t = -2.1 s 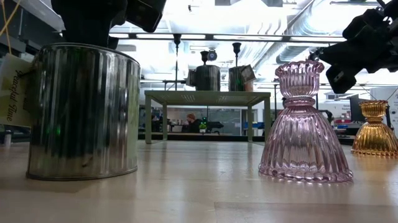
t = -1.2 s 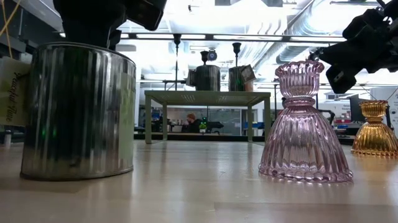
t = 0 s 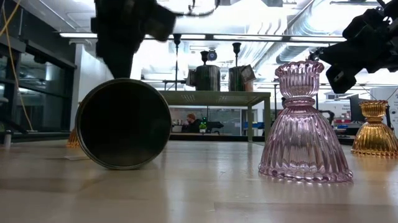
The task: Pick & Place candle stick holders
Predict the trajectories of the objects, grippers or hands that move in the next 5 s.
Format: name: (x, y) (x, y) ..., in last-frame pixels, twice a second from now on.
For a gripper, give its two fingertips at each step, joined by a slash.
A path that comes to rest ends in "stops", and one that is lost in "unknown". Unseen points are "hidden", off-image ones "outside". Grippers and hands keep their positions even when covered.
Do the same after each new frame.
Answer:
silver ribbed candle jar with tag: (123, 123) (123, 124) (123, 124) (123, 124) (123, 124) (123, 124) (123, 124) (124, 124) (128, 123) (144, 123) (145, 123)
robot's left gripper: (123, 90)/(123, 90) (115, 31)/(99, 21) (159, 44)/(98, 22) (124, 71)/(157, 36) (138, 65)/(182, 26) (108, 84)/(165, 56) (78, 88)/(153, 74) (80, 107)/(156, 93) (98, 131)/(172, 115) (111, 150)/(185, 130) (109, 149)/(176, 133)
robot's right gripper: (323, 53)/(320, 56) (323, 52)/(320, 56) (323, 52)/(320, 56) (323, 52)/(320, 56) (323, 52)/(320, 56) (323, 53)/(320, 56) (323, 55)/(320, 58) (323, 56)/(320, 59) (323, 57)/(320, 60) (322, 63)/(319, 66) (322, 66)/(319, 70)

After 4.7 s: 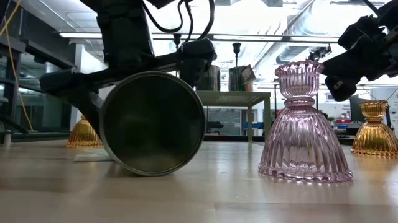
silver ribbed candle jar with tag: (152, 123) (139, 123) (139, 106) (140, 86) (145, 57) (153, 48) (164, 56) (169, 68) (172, 68) (172, 73) (175, 76)
robot's left gripper: (112, 150)/(184, 131) (106, 149)/(174, 133) (121, 145)/(177, 126) (152, 105)/(191, 78) (149, 65)/(177, 45) (151, 39)/(175, 29) (165, 49)/(185, 46) (168, 63)/(185, 62) (172, 61)/(189, 60) (171, 66)/(188, 64) (174, 69)/(189, 65)

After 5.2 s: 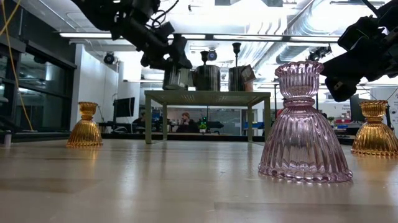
robot's left gripper: (176, 68)/(191, 65) (176, 71)/(190, 70) (175, 74)/(188, 72) (177, 75)/(190, 72) (176, 76)/(189, 73) (175, 77)/(188, 76) (176, 78)/(188, 77) stops

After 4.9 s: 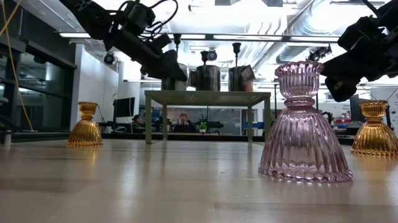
robot's left gripper: (174, 79)/(187, 79) (172, 86)/(183, 86) (164, 89)/(174, 92) (167, 83)/(177, 85) (173, 78)/(182, 78) (173, 69)/(183, 67) (174, 48)/(181, 42) (172, 59)/(172, 54) (176, 76)/(176, 75) (174, 78)/(175, 77) (172, 79)/(173, 79)

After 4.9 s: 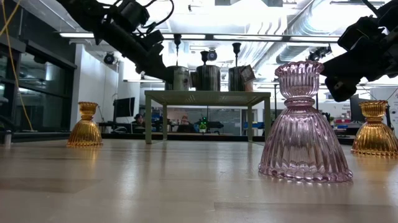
robot's left gripper: (172, 79)/(173, 79) (154, 69)/(155, 67) (109, 82)/(110, 80) (79, 97)/(77, 91) (84, 98)/(96, 88) (77, 109)/(95, 102) (79, 115)/(97, 109) (87, 109)/(102, 104) (83, 109)/(96, 105) (81, 113)/(94, 110) (82, 113)/(93, 111)

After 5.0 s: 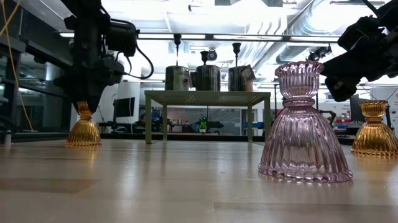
amber glass candlestick holder: (84, 125) (79, 124) (96, 90) (114, 56) (142, 53) (156, 70) (168, 71) (166, 75) (168, 77) stops
robot's left gripper: (82, 113)/(93, 111) (78, 112)/(87, 110) (90, 91)/(99, 87) (109, 51)/(118, 46) (137, 46)/(146, 42) (150, 63)/(161, 59) (162, 65)/(173, 60) (162, 71)/(173, 67) (165, 73)/(175, 70) stops

